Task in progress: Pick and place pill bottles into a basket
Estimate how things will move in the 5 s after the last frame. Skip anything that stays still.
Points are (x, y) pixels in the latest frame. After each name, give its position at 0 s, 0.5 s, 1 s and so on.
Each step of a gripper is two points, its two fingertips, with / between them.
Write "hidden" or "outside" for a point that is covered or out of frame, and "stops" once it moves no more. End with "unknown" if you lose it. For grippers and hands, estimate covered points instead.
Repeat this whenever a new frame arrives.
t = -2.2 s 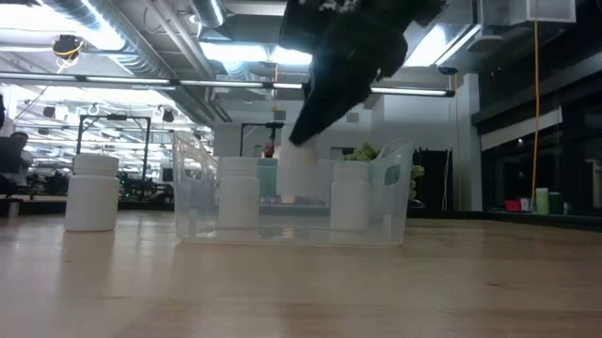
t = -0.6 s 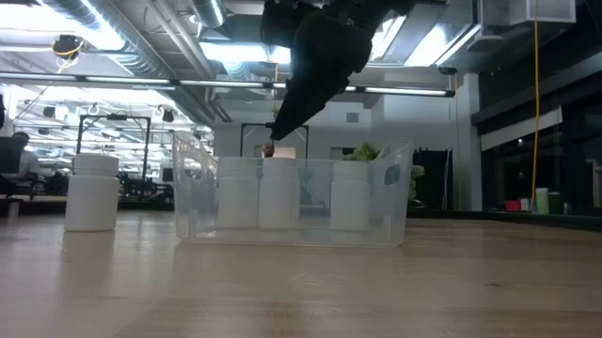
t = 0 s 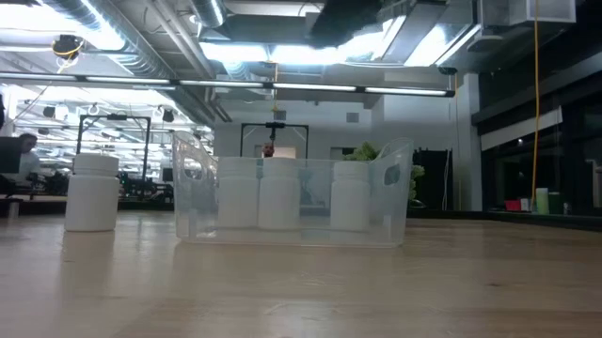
robot's right gripper: (310, 40)/(313, 49) outside outside outside outside outside outside outside outside outside outside

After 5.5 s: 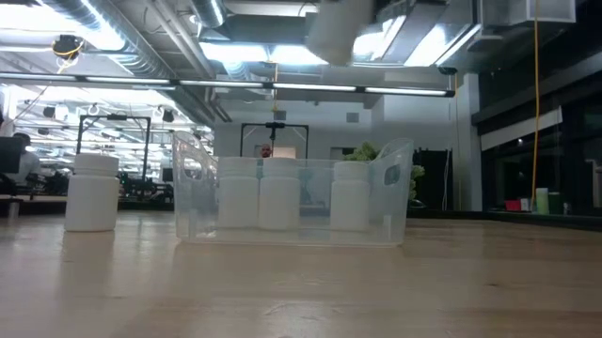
white pill bottle: (340, 21) (309, 129) (332, 149) (334, 167) (335, 181) (336, 187) (337, 192) stops
robot's left gripper: outside outside outside outside outside outside outside outside (172, 19)/(167, 4) (171, 48)/(178, 21) (126, 64)/(139, 37)
robot's right gripper: (337, 0)/(355, 26) (301, 120)/(318, 131) (327, 148)/(341, 153) (327, 166)/(342, 168) (328, 177)/(344, 179) (332, 186)/(353, 188) (313, 132)/(343, 145) (322, 33)/(347, 44) outside outside outside

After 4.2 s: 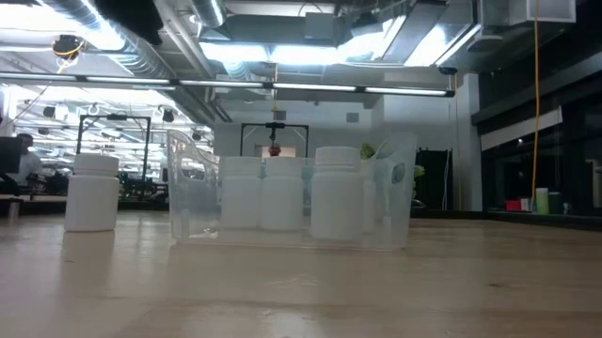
white pill bottle: (93, 192) (93, 192) (93, 192) (93, 192) (93, 192) (96, 193) (100, 193) (108, 179) (140, 114) (186, 70) (230, 85)
robot's left gripper: (161, 44)/(161, 29) (169, 47)/(180, 18) (96, 90)/(113, 68) (94, 112)/(120, 83) (96, 129)/(129, 95) (81, 172)/(114, 161) (93, 195)/(117, 183) (108, 191)/(120, 185) (149, 131)/(160, 117) (190, 67)/(199, 48) (245, 87)/(253, 63)
robot's right gripper: outside outside outside outside outside/(368, 2) outside outside outside outside outside outside/(374, 5)

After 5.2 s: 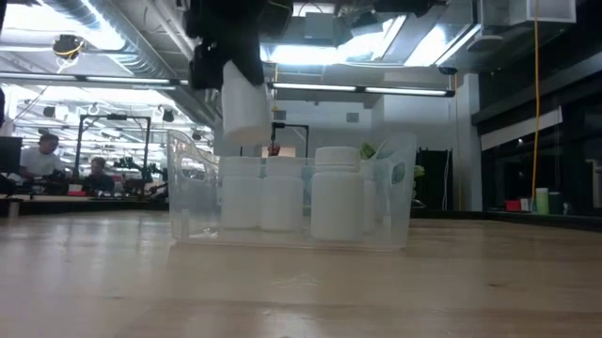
white pill bottle: (245, 102) (232, 146) (219, 190) stops
robot's left gripper: (250, 106)/(258, 83) (239, 138)/(245, 120) (227, 183)/(232, 175) (235, 181)/(244, 169) (228, 102)/(231, 81) (229, 13)/outside outside outside outside (104, 40)/(97, 6) (115, 80)/(116, 48)
robot's right gripper: outside/(375, 6) outside/(376, 7) outside/(377, 6) outside/(377, 5) outside/(377, 6) outside outside stops

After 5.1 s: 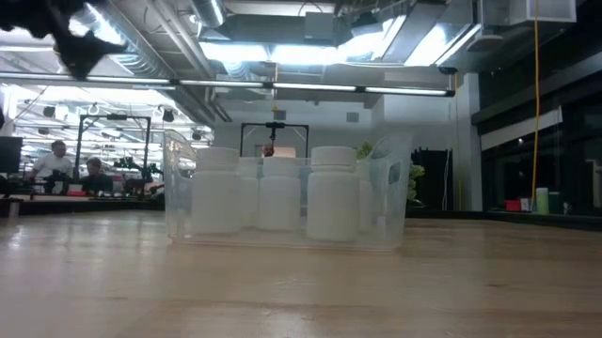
robot's left gripper: (128, 54)/(113, 15) (148, 60)/(113, 21) (166, 96)/(148, 69) (160, 92)/(132, 64) (160, 93)/(133, 65) (161, 89)/(133, 71) stops

